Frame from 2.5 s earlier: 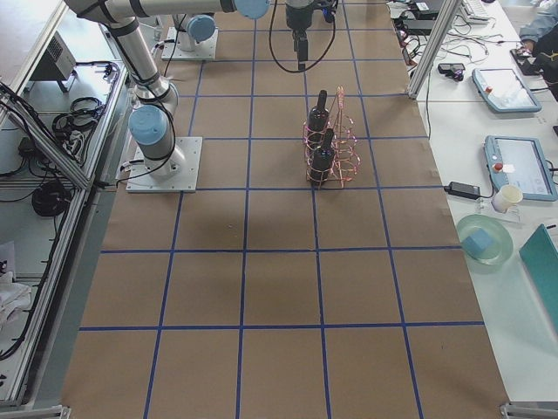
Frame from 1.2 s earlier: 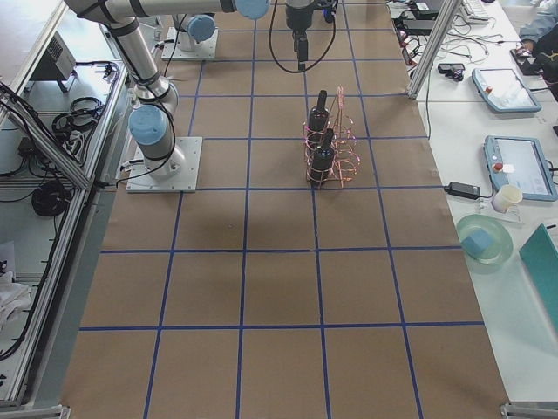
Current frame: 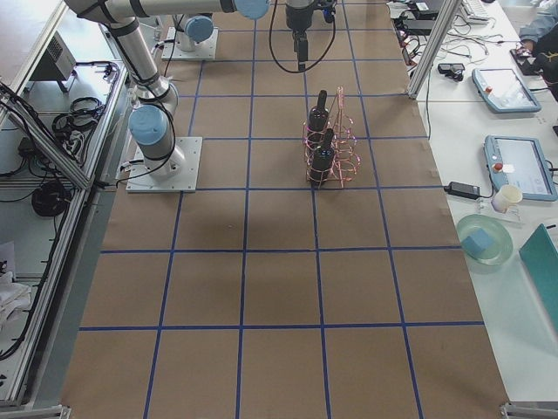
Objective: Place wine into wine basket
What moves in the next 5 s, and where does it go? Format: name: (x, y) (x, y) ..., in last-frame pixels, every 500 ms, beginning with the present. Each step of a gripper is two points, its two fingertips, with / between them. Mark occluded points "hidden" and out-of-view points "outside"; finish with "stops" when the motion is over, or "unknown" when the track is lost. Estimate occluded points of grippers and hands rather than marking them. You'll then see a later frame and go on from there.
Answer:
robot's left gripper: outside outside outside (305, 12)/(307, 16) (299, 19)/(301, 23) (297, 22)/(298, 27) (298, 18)/(301, 25) outside/(311, 6) outside outside outside
robot's right gripper: (298, 54)/(301, 72) (298, 54)/(301, 72) (298, 54)/(301, 72) (298, 54)/(301, 72) (299, 56)/(302, 73) (298, 55)/(301, 72) (297, 55)/(301, 72) (297, 54)/(300, 71) (296, 52)/(299, 69) (297, 38)/(297, 54) (293, 25)/(291, 39)

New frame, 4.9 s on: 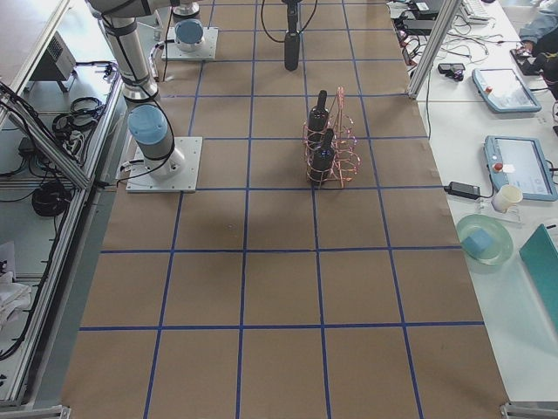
robot's right gripper: (294, 29)/(293, 43) (291, 23)/(286, 35) (286, 14)/(279, 26) (290, 9)/(282, 22) (292, 11)/(286, 25) (294, 15)/(289, 27) (295, 18)/(291, 29) (294, 21)/(291, 29) (293, 22)/(291, 27) (292, 15)/(290, 20) (293, 21)/(292, 26)

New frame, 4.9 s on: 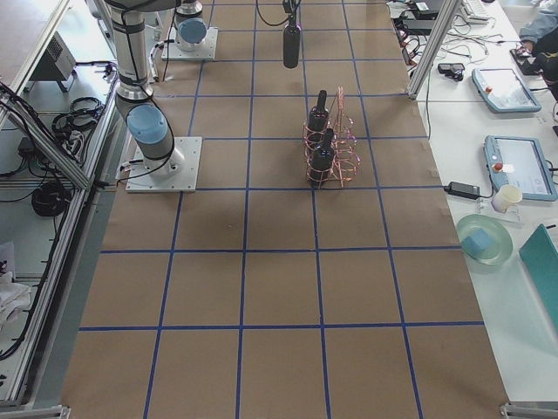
dark wine bottle: (291, 42) (291, 60) (294, 77) (299, 94) (307, 105) (313, 109) (319, 113) (323, 117) (323, 118) (323, 121) (322, 125)
robot's right gripper: (293, 17)/(292, 22) (294, 33)/(292, 38) (301, 51)/(300, 57) (304, 66)/(303, 72) (312, 77)/(312, 84) (320, 82)/(321, 89) (324, 87)/(326, 93) (326, 90)/(327, 97) (325, 91)/(327, 98) (325, 93)/(327, 100) (325, 100)/(327, 107)

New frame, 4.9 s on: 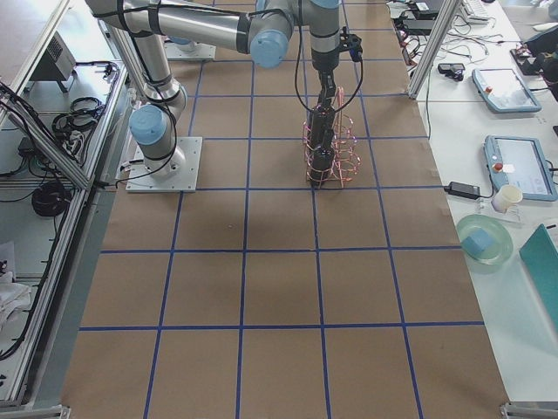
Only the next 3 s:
dark wine bottle: (323, 124) (321, 129) (320, 135) (319, 140) stops
robot's right gripper: (325, 98)/(327, 104) (324, 108)/(326, 115) (321, 116)/(323, 123) (319, 120)/(320, 127) (321, 107)/(322, 123) (310, 63)/(308, 81) (294, 38)/(293, 57)

